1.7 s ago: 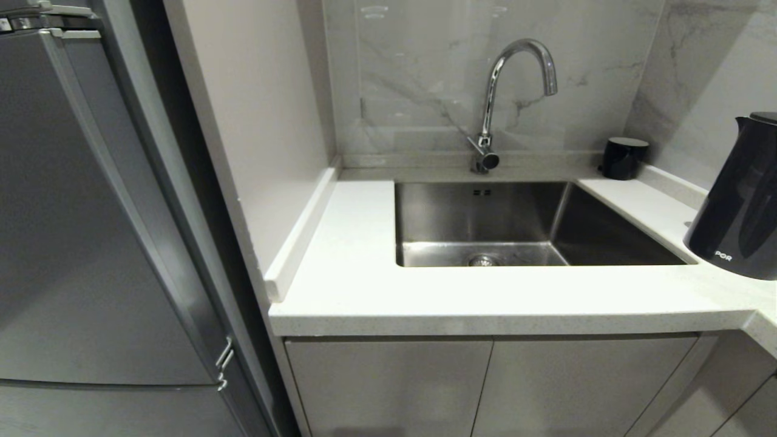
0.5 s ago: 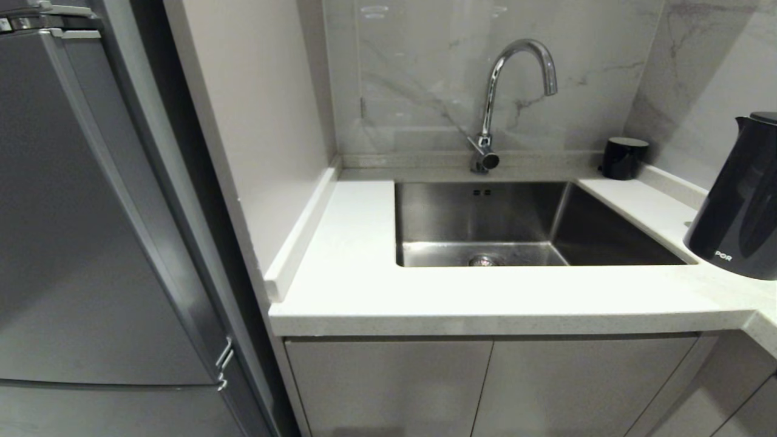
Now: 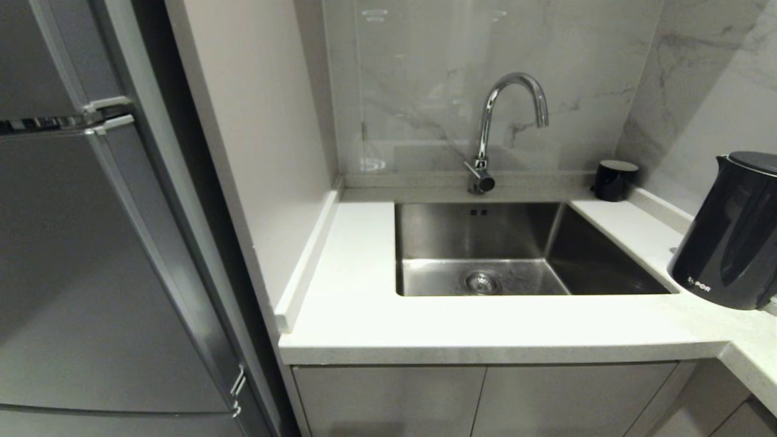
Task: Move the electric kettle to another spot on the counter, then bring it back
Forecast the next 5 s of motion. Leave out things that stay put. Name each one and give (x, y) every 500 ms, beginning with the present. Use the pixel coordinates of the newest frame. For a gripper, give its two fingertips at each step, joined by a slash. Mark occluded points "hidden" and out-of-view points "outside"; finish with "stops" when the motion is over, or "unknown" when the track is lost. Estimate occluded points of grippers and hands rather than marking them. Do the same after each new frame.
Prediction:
black electric kettle: (736, 232) (724, 267) (716, 287) (706, 304) (701, 312) (697, 319) (696, 322) (680, 316) (608, 295) (487, 272) (377, 269)

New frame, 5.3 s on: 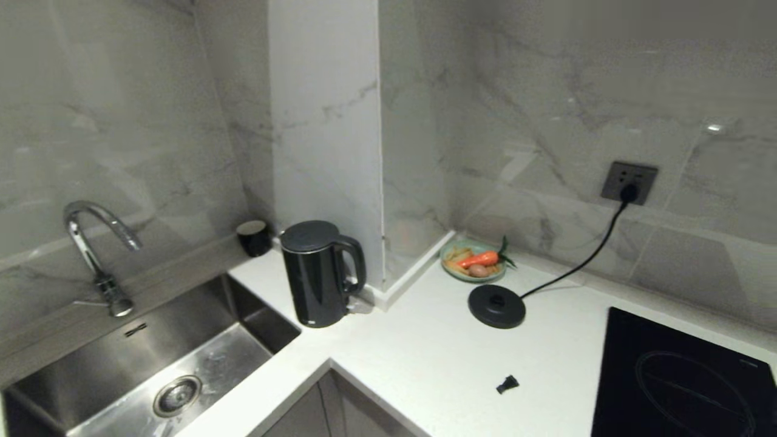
black electric kettle: (319, 273) (195, 304) (178, 309) (168, 312) (161, 314) stops
robot's left gripper: outside outside outside outside (102, 279)/(105, 279) (227, 286)/(229, 286) (252, 299)/(254, 299) (243, 303)/(252, 302) (219, 298)/(256, 293) (206, 293)/(254, 287) (200, 281)/(251, 274)

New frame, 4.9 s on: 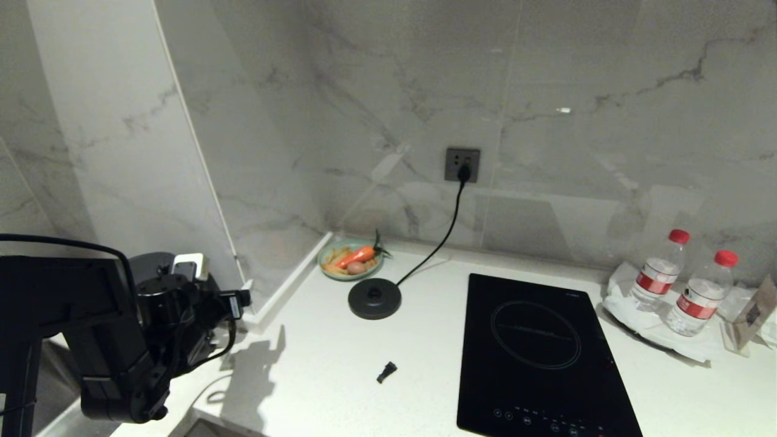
black electric kettle: (161, 314) (161, 314) (162, 314) (165, 313) (174, 310) (171, 314) (168, 330) (167, 336) (175, 334) (189, 328) (201, 322)
robot's left gripper: (202, 284)/(252, 277) (202, 278)/(253, 270) (206, 271)/(256, 264) (210, 269)/(249, 264) (220, 268)/(230, 267) (212, 275)/(223, 273) (209, 284)/(220, 283) (209, 282)/(221, 281) (214, 285)/(226, 285) (233, 279)/(245, 280) (254, 276)/(267, 277)

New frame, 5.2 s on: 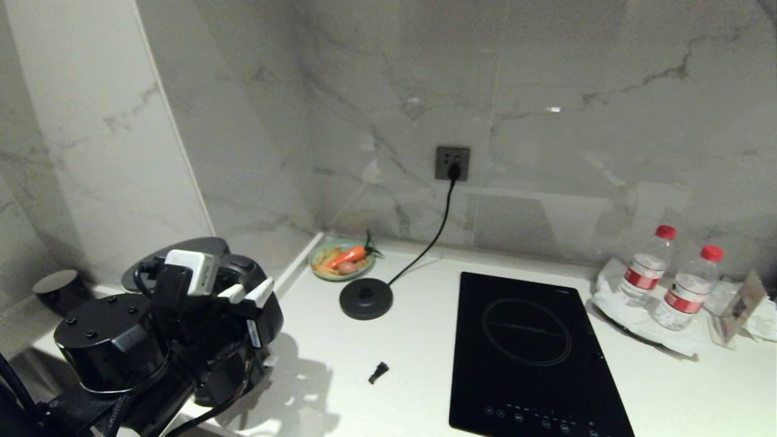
black electric kettle: (205, 319) (217, 311) (229, 302) (242, 292) (265, 275) (282, 263) (280, 266) (277, 269) (274, 270) stops
robot's left gripper: (256, 271)/(269, 273) (259, 267)/(272, 268) (266, 257)/(278, 258) (285, 235)/(298, 236) (313, 217)/(323, 218) (325, 219)/(334, 219) (319, 221)/(329, 222) (315, 224)/(324, 225) (308, 226)/(317, 226) (305, 233)/(314, 233) (307, 236)/(316, 237)

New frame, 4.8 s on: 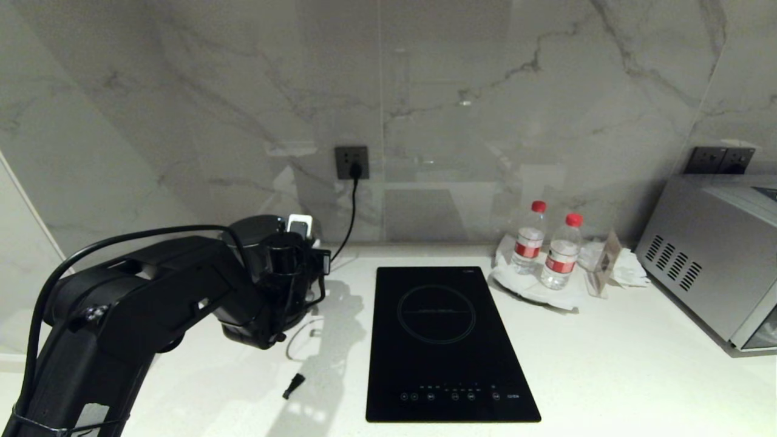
robot's left gripper: (306, 236)/(315, 236) (308, 238)/(317, 238) (298, 240)/(329, 241) (298, 254)/(338, 257) (294, 269)/(339, 275) (280, 289)/(313, 292) (275, 297)/(277, 297) (241, 281)/(243, 281) (161, 266)/(163, 266) outside outside

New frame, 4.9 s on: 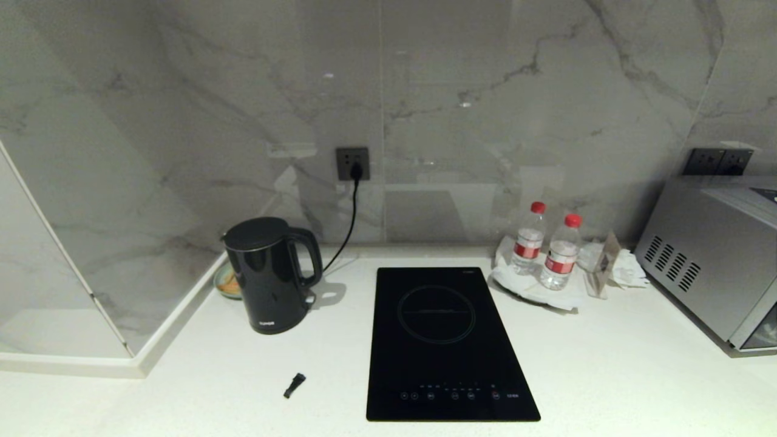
black electric kettle: (271, 274) (271, 274) (271, 274) (271, 274) (271, 274) (269, 279) (267, 283) (264, 282) (257, 275) (243, 262) (229, 251)

